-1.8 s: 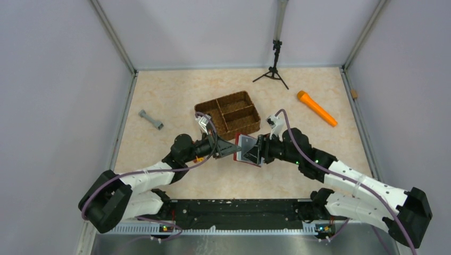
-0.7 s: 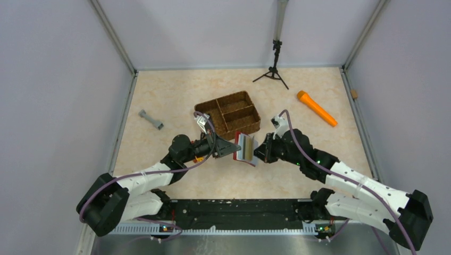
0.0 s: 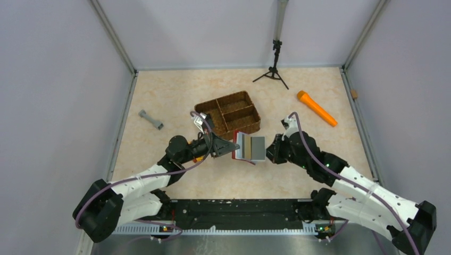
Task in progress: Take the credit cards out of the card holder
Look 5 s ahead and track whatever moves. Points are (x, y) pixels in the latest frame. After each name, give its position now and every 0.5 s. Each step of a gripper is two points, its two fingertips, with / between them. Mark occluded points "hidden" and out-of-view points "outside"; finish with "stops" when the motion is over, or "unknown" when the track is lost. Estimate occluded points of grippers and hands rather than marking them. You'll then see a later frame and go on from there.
red card holder: (249, 147) (244, 142) (242, 135) (241, 131) (240, 126) (241, 123) (242, 122) (238, 129) (238, 138) (241, 144) (242, 148)
black credit card: (257, 148) (253, 144) (251, 136) (250, 131) (249, 125) (251, 122) (250, 117) (244, 123) (244, 131) (248, 139) (249, 143)
gold credit card: (246, 147) (244, 142) (242, 135) (241, 130) (241, 125) (242, 123) (238, 122) (232, 132) (233, 143) (236, 151) (237, 154)
robot's left gripper: (239, 146)/(239, 146) (237, 141)/(237, 141) (233, 135)/(233, 135) (231, 131)/(231, 131) (231, 125)/(231, 125) (232, 123)/(232, 123) (229, 126)/(228, 126) (232, 134)/(228, 136) (230, 136)/(230, 136) (235, 140)/(235, 140) (238, 143)/(238, 143)
robot's right gripper: (264, 151)/(264, 151) (261, 149)/(277, 149) (263, 135)/(268, 145) (255, 132)/(255, 148) (258, 128)/(253, 145) (257, 122)/(252, 136) (260, 122)/(260, 122) (256, 124)/(256, 124) (255, 129)/(258, 132) (251, 140)/(256, 138) (256, 144)/(260, 142)

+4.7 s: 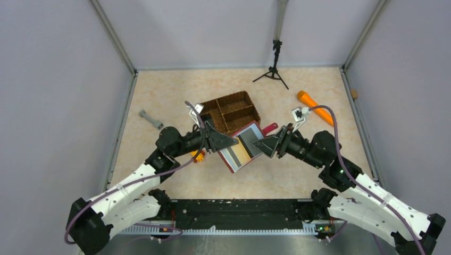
robot's left gripper: (238, 141)/(238, 141) (239, 143)/(239, 143) (238, 144)/(238, 144) (236, 144)/(237, 144) (236, 144)/(236, 144) (236, 144)/(236, 144) (229, 144)/(234, 144) (219, 138)/(222, 138) (244, 148)/(245, 148) (247, 146)/(249, 145) (248, 146)/(251, 145)
robot's right gripper: (253, 142)/(258, 139) (258, 144)/(260, 143) (257, 147)/(257, 147) (256, 150)/(258, 149) (260, 147)/(260, 147) (260, 147)/(260, 147) (261, 149)/(261, 149) (264, 146)/(264, 146) stops

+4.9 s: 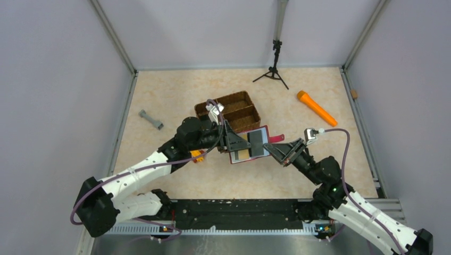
red card holder: (250, 144) (249, 143) (249, 141) (256, 139) (272, 132) (285, 124) (288, 121) (287, 121) (279, 122) (262, 125) (254, 127)
black credit card: (256, 143) (255, 142) (255, 140) (244, 137) (229, 126) (216, 112) (213, 115) (209, 119) (208, 121) (208, 121) hidden
gold credit card: (241, 147) (240, 145) (239, 143) (245, 140) (262, 132) (276, 124) (279, 120) (279, 121) (270, 122) (252, 126) (244, 129)
robot's left gripper: (248, 146)/(251, 145) (250, 145)/(252, 144) (250, 142)/(250, 142) (242, 138)/(242, 138) (228, 131)/(228, 131) (213, 109)/(213, 109) (212, 115)/(212, 115) (207, 112)/(208, 112) (196, 112)/(206, 108) (215, 127)/(222, 121) (234, 129)/(236, 125)
robot's right gripper: (265, 144)/(265, 144) (264, 143)/(264, 143) (266, 142)/(266, 142) (271, 142)/(271, 142) (281, 138)/(281, 138) (295, 127)/(295, 127) (297, 125)/(297, 125) (296, 125)/(296, 125) (289, 125)/(289, 125) (273, 128)/(273, 128) (268, 130)/(268, 130)

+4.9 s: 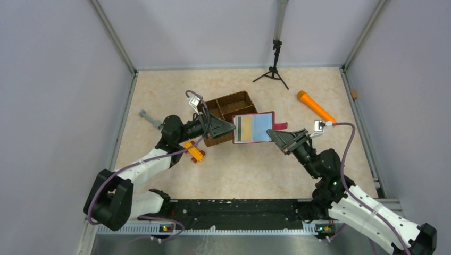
red card holder: (254, 127) (253, 128) (251, 130) (250, 132) (251, 131) (255, 132) (258, 134) stops
gold credit card: (244, 129) (243, 129) (243, 130) (243, 131) (244, 129) (247, 131) (249, 132) stops
robot's left gripper: (233, 129)/(234, 125) (238, 126)/(238, 125) (238, 127)/(238, 127) (237, 127)/(237, 127) (238, 125)/(238, 125) (240, 126)/(240, 126) (243, 128)/(243, 128) stops
robot's right gripper: (269, 130)/(269, 130) (269, 130)/(269, 130) (272, 131)/(277, 133) (255, 133)/(265, 131) (248, 137)/(252, 137) (254, 133)/(255, 133) stops

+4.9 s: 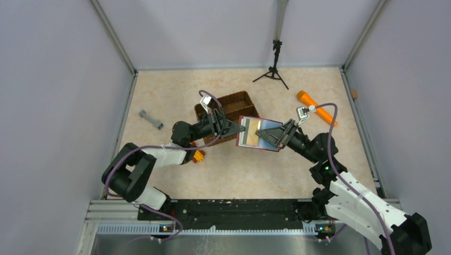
red card holder: (259, 133) (257, 134) (256, 133) (239, 125) (212, 121) (193, 121) (187, 121) (186, 121) (186, 122) (195, 122) (213, 122)
gold credit card: (251, 132) (251, 133) (256, 133) (258, 134) (258, 126) (251, 117) (245, 113) (242, 116) (237, 121) stops
robot's left gripper: (245, 127)/(245, 127) (245, 128)/(245, 128) (243, 126)/(243, 126) (229, 119)/(229, 119) (205, 117)/(205, 117) (185, 116)/(185, 116) (181, 118)/(181, 118) (180, 119)/(180, 119) (180, 120)/(180, 120) (187, 119)/(187, 119) (203, 118)/(203, 118)
robot's right gripper: (258, 131)/(258, 131) (257, 132)/(257, 132) (261, 132)/(261, 132) (265, 132)/(265, 132) (264, 126)/(264, 126) (256, 116)/(256, 116) (248, 113)/(248, 113) (246, 116)/(246, 116) (243, 112)/(245, 119) (247, 104)/(252, 110) (236, 118)/(243, 118)

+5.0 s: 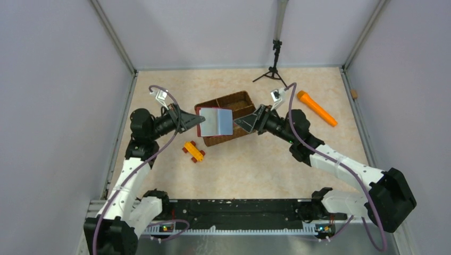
red card holder: (215, 122) (222, 122) stops
robot's left gripper: (204, 118)/(204, 118) (212, 119)/(212, 119) (213, 117)/(213, 117) stops
robot's right gripper: (235, 121)/(241, 120) (220, 126)/(228, 122) (214, 127)/(223, 122) (220, 123)/(221, 123) (222, 124)/(222, 124) (230, 125)/(230, 125) (221, 131)/(231, 126) (218, 129)/(223, 127) (226, 125)/(234, 124) (241, 121)/(254, 120) (238, 122)/(249, 119)

